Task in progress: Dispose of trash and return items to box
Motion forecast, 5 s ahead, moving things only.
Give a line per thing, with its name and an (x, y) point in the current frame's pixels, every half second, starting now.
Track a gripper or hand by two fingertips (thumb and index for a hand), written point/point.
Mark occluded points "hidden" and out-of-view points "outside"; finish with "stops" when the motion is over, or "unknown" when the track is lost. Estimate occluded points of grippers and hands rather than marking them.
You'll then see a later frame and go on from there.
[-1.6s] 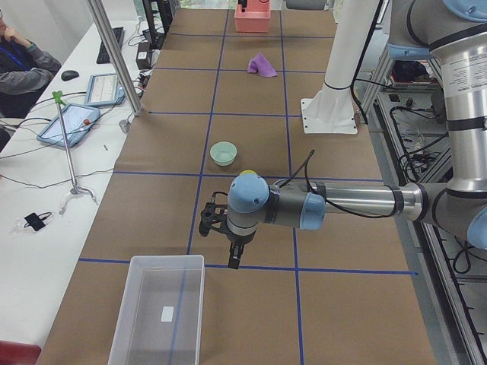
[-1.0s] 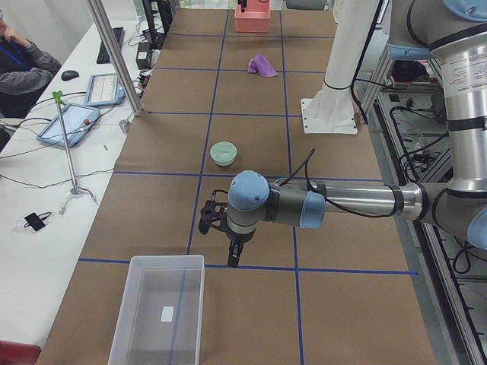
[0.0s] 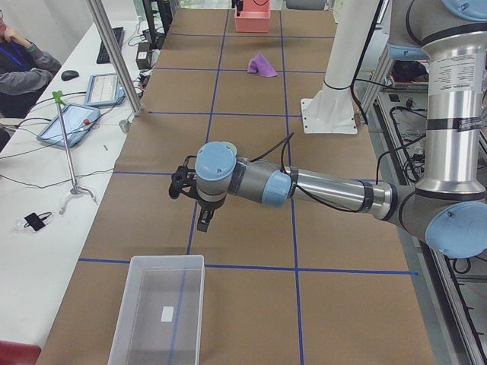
yellow cup: hidden hidden (248, 182) (248, 182) (248, 182) (240, 187) (222, 198) (203, 209) (185, 243) (171, 289) (179, 319)
left gripper: (202, 231)/(204, 224) (205, 223)/(208, 216) (209, 215)/(212, 208) (220, 206)/(222, 201) (231, 198)/(233, 193) (227, 199)/(229, 194) (205, 211)/(207, 207) (183, 223)/(185, 220) (157, 260)/(159, 257) (136, 310)/(139, 307) (147, 343)/(149, 339)
right gripper: (238, 16)/(238, 14) (236, 25)/(236, 22) (234, 34)/(234, 31) (235, 38)/(235, 36) (235, 42)/(235, 40) stops

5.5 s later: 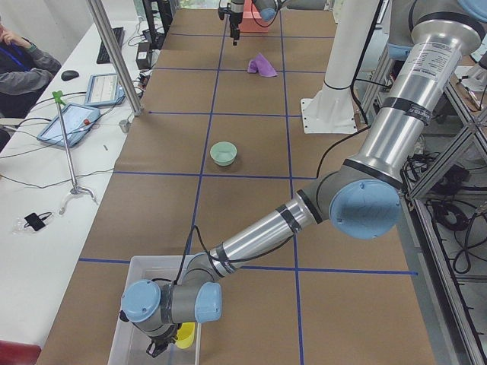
pale green bowl: (223, 154) (223, 154) (223, 154) (223, 154) (222, 154) (222, 154) (221, 154) (208, 169) (192, 189) (177, 213) (170, 255)
left gripper: (151, 357)/(154, 353) (133, 341)/(133, 334) (129, 305)/(127, 296) (159, 219)/(158, 211) (178, 196)/(177, 189) (194, 183)/(194, 177) (211, 170)/(211, 165) (200, 183)/(201, 179) (181, 205)/(182, 202) (162, 233)/(163, 230) (148, 281)/(150, 278)

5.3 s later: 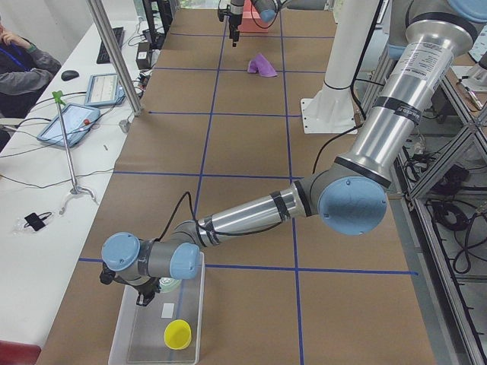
pale green bowl: (166, 277) (165, 284) (164, 289) (164, 291) stops
left gripper: (142, 306)/(143, 303) (143, 311)/(145, 308) (145, 309)/(146, 305) (146, 290)/(147, 285) (147, 271)/(147, 264) (179, 255)/(180, 247) (202, 255)/(203, 247) (219, 257)/(219, 249) (225, 258)/(226, 249) stops
right gripper: (234, 47)/(234, 45) (234, 47)/(234, 45) (234, 47)/(234, 45) (234, 47)/(234, 45) (234, 47)/(234, 45) (234, 47)/(234, 45) (235, 51)/(235, 48) (236, 55)/(236, 52) (241, 55)/(241, 53) (250, 53)/(250, 50) (254, 54)/(254, 52)
hand on the left: (1, 29)/(2, 25) (1, 29)/(2, 25) (5, 33)/(6, 30) (18, 47)/(21, 48) (31, 61)/(35, 65) (19, 73)/(25, 79) (10, 83)/(16, 89) (5, 93)/(10, 98) (4, 103)/(8, 107) (3, 114)/(8, 118) (3, 115)/(8, 119)
hand on the right: (3, 32)/(2, 40) (3, 32)/(2, 40) (4, 32)/(2, 40) (6, 32)/(5, 38) (9, 31)/(7, 37) (7, 36)/(6, 42) (6, 52)/(4, 58) (6, 68)/(2, 75) stops

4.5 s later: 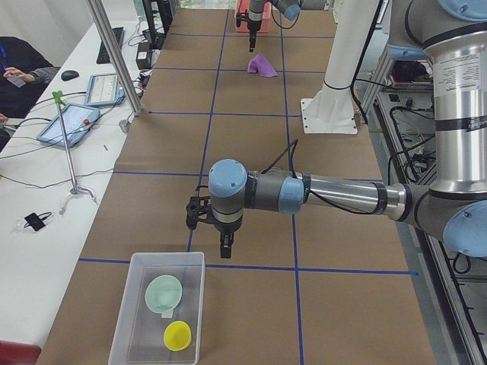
purple cloth: (262, 66) (262, 66) (262, 66) (262, 66) (262, 66) (260, 60) (256, 47) (247, 24) (245, 14) (248, 13) (250, 13)
right gripper: (251, 52)/(251, 50) (254, 54)/(254, 52) (258, 56)/(258, 54) (259, 57)/(259, 55) (259, 56)/(259, 54) (258, 49)/(258, 47) (255, 33)/(255, 32) (245, 10)/(245, 9) outside outside outside

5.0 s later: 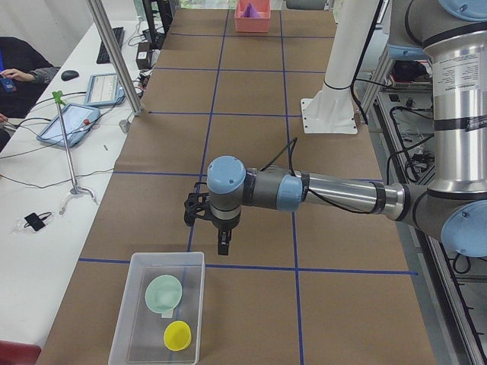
left gripper: (223, 255)/(224, 246) (228, 257)/(229, 249) (231, 259)/(232, 250) (233, 259)/(233, 251) (234, 259)/(235, 251) (234, 257)/(235, 249) (234, 256)/(234, 248) (232, 255)/(232, 247) (229, 255)/(230, 246) stops

